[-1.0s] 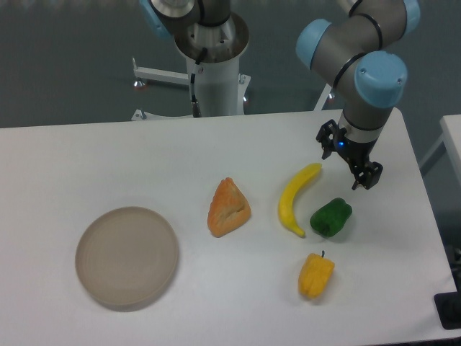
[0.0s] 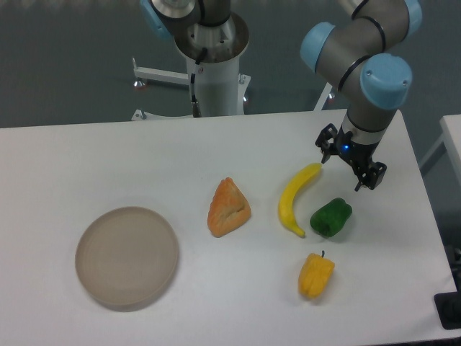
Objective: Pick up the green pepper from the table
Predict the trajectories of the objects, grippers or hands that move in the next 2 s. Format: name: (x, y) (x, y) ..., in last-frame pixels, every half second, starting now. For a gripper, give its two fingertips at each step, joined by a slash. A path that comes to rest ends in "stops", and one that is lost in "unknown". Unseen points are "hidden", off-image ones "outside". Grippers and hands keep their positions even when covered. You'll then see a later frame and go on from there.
gripper: (358, 187)/(327, 162) (366, 215)/(330, 194) (360, 222)/(326, 202) (347, 223)/(318, 205) (334, 206)/(331, 204)

